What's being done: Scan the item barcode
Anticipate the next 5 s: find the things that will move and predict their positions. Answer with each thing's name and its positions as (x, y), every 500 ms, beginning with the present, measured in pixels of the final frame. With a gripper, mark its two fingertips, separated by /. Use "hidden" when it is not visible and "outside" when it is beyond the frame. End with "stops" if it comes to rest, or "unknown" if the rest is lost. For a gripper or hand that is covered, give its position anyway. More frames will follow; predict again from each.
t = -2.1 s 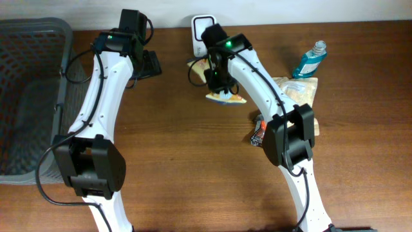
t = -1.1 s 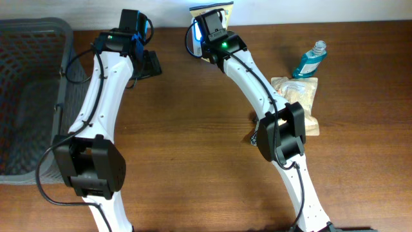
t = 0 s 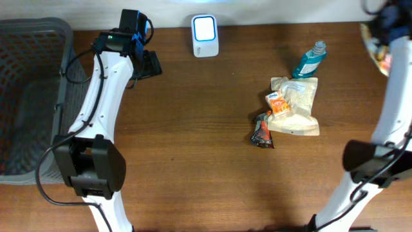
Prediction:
yellow snack bag: (382, 48) (410, 95) (410, 105) (409, 110) (409, 112) (406, 108) (400, 102) (399, 98) (399, 96) (399, 95) (399, 93)
robot's right gripper: (397, 35)/(398, 35) outside outside outside outside outside outside outside outside (407, 90)/(407, 90) outside

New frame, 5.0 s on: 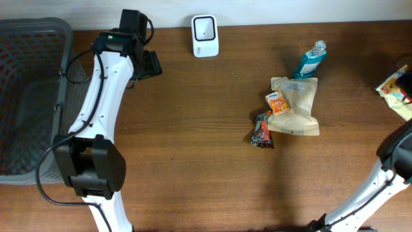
yellow snack bag: (399, 93) (398, 94) (394, 99) (394, 103) (394, 100) (394, 99) (395, 99) (396, 98) (396, 97) (397, 102) (399, 111)
robot's right gripper: outside outside (410, 90)/outside outside (411, 108)/(411, 108) (411, 109)/(411, 109) outside outside (401, 66)/(401, 66) (379, 94)/(379, 94) (388, 120)/(388, 120)

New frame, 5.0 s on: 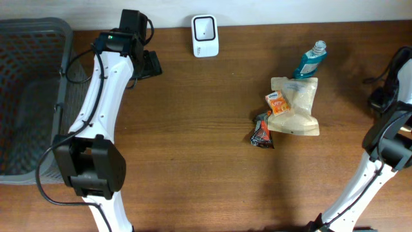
yellow snack bag: (399, 111) (406, 115) stops
teal mouthwash bottle: (310, 62) (310, 62) (310, 62) (310, 62) (310, 62) (310, 62) (300, 63) (275, 66) (250, 74) (230, 98) (228, 99)
robot's right gripper: (388, 120)/(388, 120) (406, 124)/(406, 124) (398, 95)/(398, 95) (333, 21)/(354, 27) (309, 40)/(326, 38) (309, 48)/(324, 46) (312, 48)/(320, 47) (299, 46)/(306, 45) (248, 62)/(253, 59) (231, 90)/(234, 84) (226, 89)/(241, 67)

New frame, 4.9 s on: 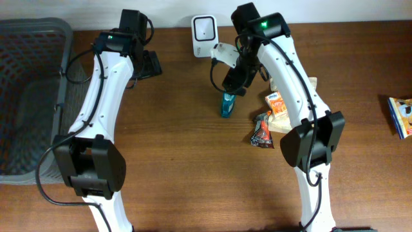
teal mouthwash bottle: (229, 99) (227, 96) (227, 96) (227, 96) (227, 96) (227, 96) (227, 96) (227, 96) (228, 96) (232, 97) (234, 89)
robot's right gripper: (228, 92)/(241, 69) (222, 61)/(250, 54) (198, 75)/(226, 80) (193, 76)/(222, 96) (213, 76)/(237, 97) (216, 74)/(235, 89) (221, 76)/(238, 90) (222, 82)/(234, 91) (228, 83)/(235, 87) (231, 82)/(238, 84) (227, 78)/(233, 75)

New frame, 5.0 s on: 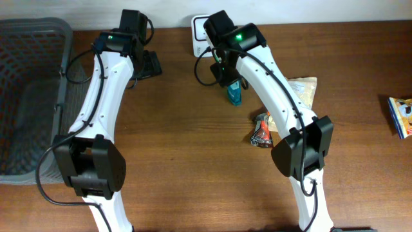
teal mouthwash bottle: (234, 89) (225, 90) (226, 93) (227, 97) (221, 102) (221, 102) (221, 102) (221, 102) (221, 102) (221, 102) hidden
robot's right gripper: (227, 78)/(233, 75) (219, 82)/(222, 77) (231, 80)/(233, 75) (231, 84)/(232, 79) (220, 97)/(220, 83) (211, 77)/(222, 49) (257, 23)/(293, 23) (266, 51)/(302, 53) (251, 111)/(282, 113) (219, 108)/(250, 109) (207, 107)/(238, 112)

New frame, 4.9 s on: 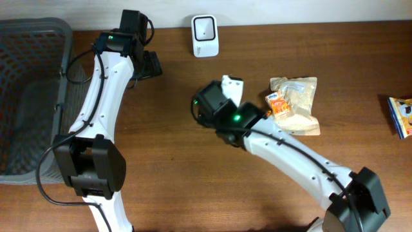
robot's right gripper: (207, 107)/(238, 111) (209, 98)/(238, 106) (209, 95)/(238, 99) (207, 94)/(237, 97) (209, 91)/(238, 95) (208, 93)/(237, 97) (210, 93)/(234, 96) (208, 94)/(232, 95) (208, 95)/(232, 92) (207, 94)/(236, 94) (212, 82)/(243, 84)

